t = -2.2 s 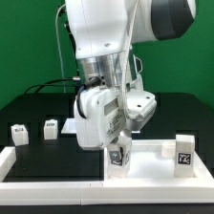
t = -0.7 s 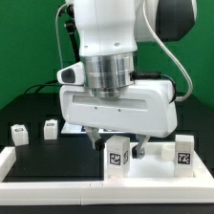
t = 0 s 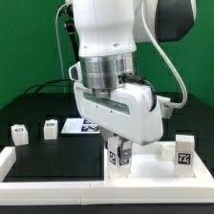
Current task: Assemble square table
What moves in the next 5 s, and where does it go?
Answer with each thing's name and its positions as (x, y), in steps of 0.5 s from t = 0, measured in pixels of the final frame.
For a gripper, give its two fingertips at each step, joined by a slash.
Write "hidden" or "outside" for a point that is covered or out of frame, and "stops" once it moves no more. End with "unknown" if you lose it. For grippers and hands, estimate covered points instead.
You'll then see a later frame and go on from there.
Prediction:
white table leg: (119, 158) (118, 159) (118, 159) (118, 158) (117, 158) (117, 158) (117, 158) (117, 158) (117, 158) (114, 157) (114, 157)
gripper: (113, 151)/(123, 156) (117, 150)/(115, 157) (120, 150)/(114, 158) (123, 146)/(111, 163) (129, 136)/(119, 152) (135, 133)/(132, 149) (144, 140)/(142, 154) (146, 144)/(144, 156) (142, 144)/(142, 155) (137, 140)/(138, 150) (143, 148)/(145, 160)

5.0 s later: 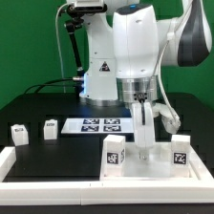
white square tabletop: (148, 166) (150, 166) (150, 166) (147, 165) (132, 159) (127, 157) (124, 154) (122, 151) (119, 150) (116, 150) (110, 150)
white table leg: (114, 157) (116, 158) (117, 158) (117, 157) (123, 152) (133, 150) (153, 146) (160, 137) (157, 133) (152, 129) (140, 128)
white table leg: (180, 157) (182, 157) (183, 157) (181, 155) (172, 143) (167, 137) (156, 127) (137, 124) (123, 123) (106, 124) (91, 126)
gripper: (143, 148)/(145, 160) (143, 152)/(144, 155) (143, 153)/(144, 154) (142, 152)/(142, 153) (112, 146)/(113, 147) (100, 149)/(102, 149) (91, 151)/(93, 151) (84, 153)/(86, 153) (94, 159)/(96, 158) (96, 161)/(97, 160) (106, 165)/(106, 164)

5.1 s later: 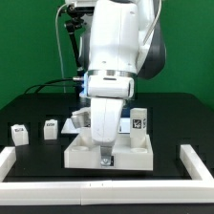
white square tabletop: (109, 150) (127, 156) (145, 161) (145, 163) (141, 164) (139, 164) stops
white table leg: (138, 128) (152, 131) (166, 135) (169, 136) stops
white table leg: (88, 127) (100, 131) (113, 134) (115, 135) stops
gripper: (106, 165)/(106, 164) (141, 174)/(141, 174) (148, 178)/(147, 177) (147, 179)/(145, 176) (148, 182)/(144, 174) (147, 181)/(144, 173) (106, 120)/(109, 120) (49, 110)/(68, 111) (50, 116)/(78, 117) (28, 118)/(61, 118) (30, 121)/(62, 120)

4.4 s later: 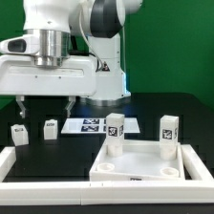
white table leg: (51, 129) (51, 129) (51, 129) (51, 129) (51, 129) (52, 129) (53, 129) (55, 129) (58, 122) (62, 113) (66, 104)
gripper: (29, 118)/(60, 117) (31, 119)/(64, 119) (41, 122)/(69, 119) (45, 123)/(73, 119) (36, 127)/(63, 123) (38, 128)/(64, 125) (41, 132)/(66, 128) (48, 131)/(60, 129) (46, 126)/(58, 124) (42, 101)/(55, 98) (56, 85)/(70, 83)

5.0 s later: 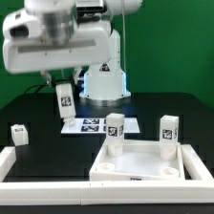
white table leg: (66, 104) (89, 104) (113, 103) (138, 110) (165, 119) (176, 123) (174, 125) (177, 131) (169, 138) (171, 136) (174, 140)
gripper: (56, 85)/(70, 83) (71, 77)/(87, 76) (98, 79)/(114, 79) (125, 90)/(142, 91) (145, 96)/(162, 97) (167, 99)/(185, 100) (163, 103)/(182, 103) (166, 108)/(184, 108) (158, 115)/(177, 115) (162, 113)/(180, 113) (170, 114)/(188, 114)

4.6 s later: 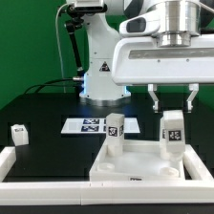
white square tabletop: (139, 164) (140, 164) (140, 164) (143, 165) (149, 166) (151, 166) stops
white table leg: (174, 135) (173, 141) (173, 147) (175, 151) (187, 151) (186, 152) (181, 153) (181, 153) (181, 153) (181, 153) (185, 153)
gripper: (163, 112)/(182, 112) (168, 114)/(187, 114) (163, 122)/(181, 123) (164, 129)/(182, 130) (181, 131)/(198, 131) (180, 132)/(202, 132) (172, 132)/(211, 132) (172, 132)/(210, 132) (144, 129)/(184, 129) (162, 137)/(203, 139) (177, 143)/(200, 145)

